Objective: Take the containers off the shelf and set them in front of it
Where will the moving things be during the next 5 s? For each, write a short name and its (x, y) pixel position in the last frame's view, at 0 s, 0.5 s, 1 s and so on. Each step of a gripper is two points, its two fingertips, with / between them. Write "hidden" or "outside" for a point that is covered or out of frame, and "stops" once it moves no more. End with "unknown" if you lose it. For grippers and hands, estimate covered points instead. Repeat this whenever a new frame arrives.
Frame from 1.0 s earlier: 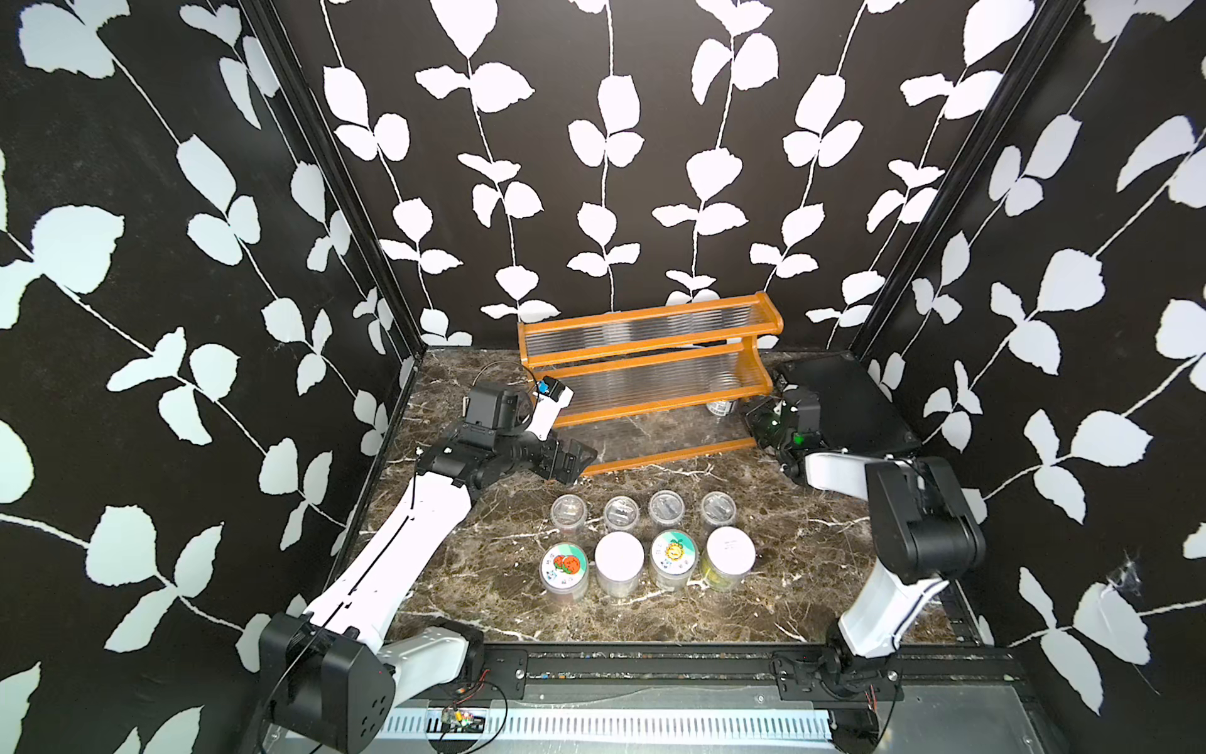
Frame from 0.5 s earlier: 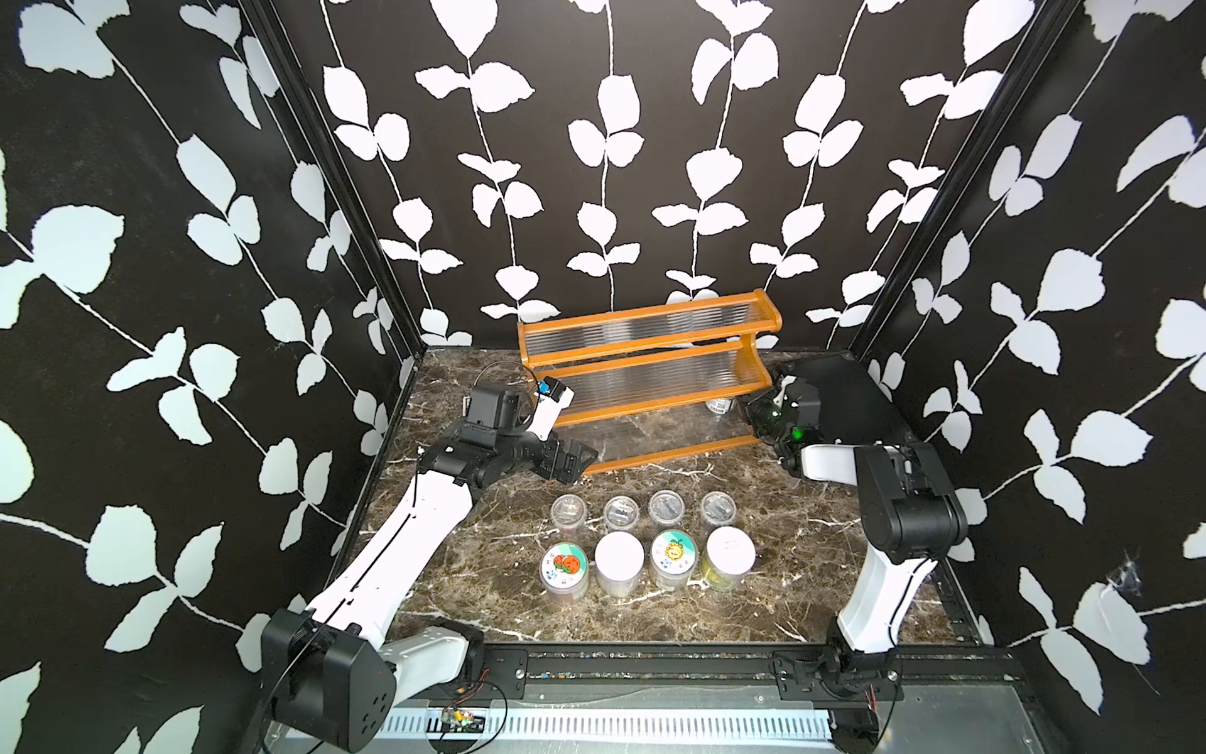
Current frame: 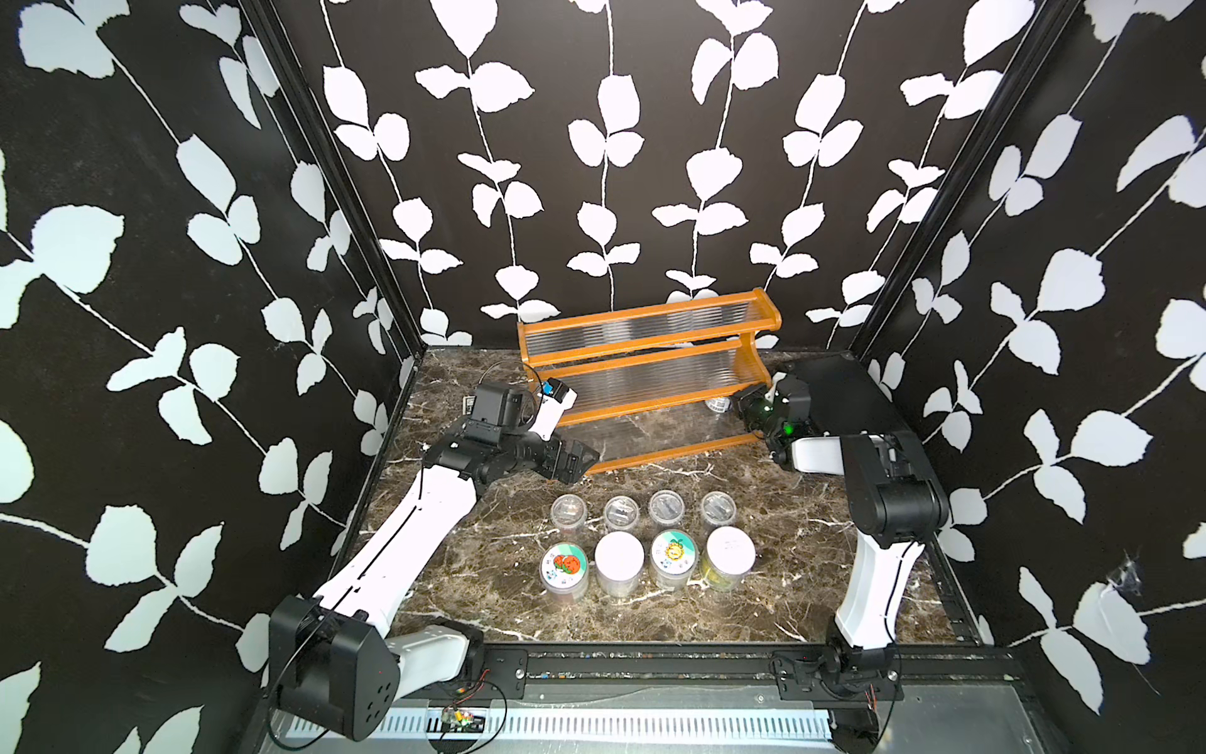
robot's right gripper: (726, 388)/(726, 388) (726, 397)/(726, 397) (726, 410)/(726, 410) (725, 397)/(725, 397) (721, 394)/(721, 394) (718, 405)/(718, 405) (704, 423)/(704, 423) (721, 422)/(721, 422) (723, 412)/(749, 418) (708, 418)/(736, 415) (710, 405)/(740, 404)

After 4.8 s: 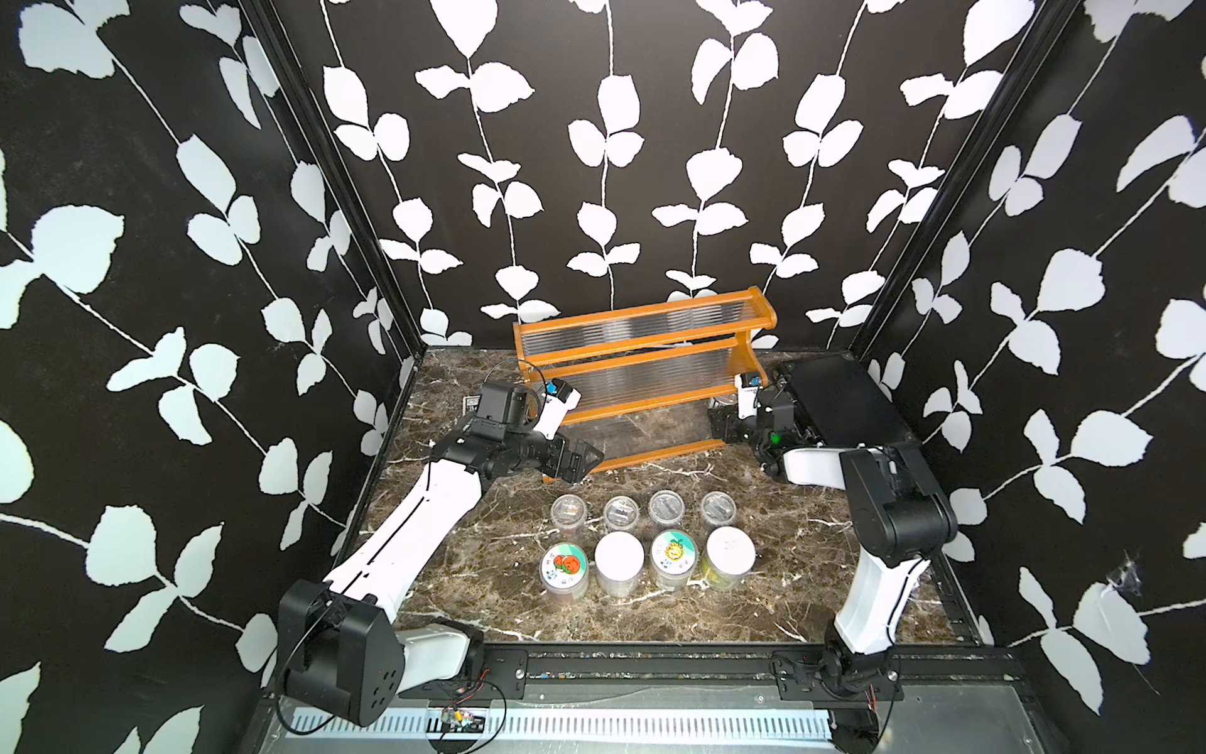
silver tin can: (722, 411) (722, 409) (720, 406) (721, 408) (742, 432) (771, 481) (776, 523) (775, 548) (779, 563) stops
robot's left gripper: (567, 441)/(600, 457) (567, 442)/(600, 457) (567, 442)/(600, 457) (567, 440)/(600, 456) (567, 437)/(600, 453) (560, 443)/(595, 460) (558, 456)/(593, 471) (558, 456)/(593, 472) (559, 455)/(593, 472) (503, 460)/(550, 470) (455, 464)/(503, 466)
robot's right gripper: (708, 410)/(738, 408) (707, 398)/(737, 399) (707, 390)/(735, 392) (710, 397)/(737, 397) (719, 413)/(748, 410) (759, 478)/(793, 480) (765, 518)/(799, 524) (763, 538)/(798, 545) (765, 545)/(810, 557) (783, 492)/(833, 508) (801, 461)/(846, 472)

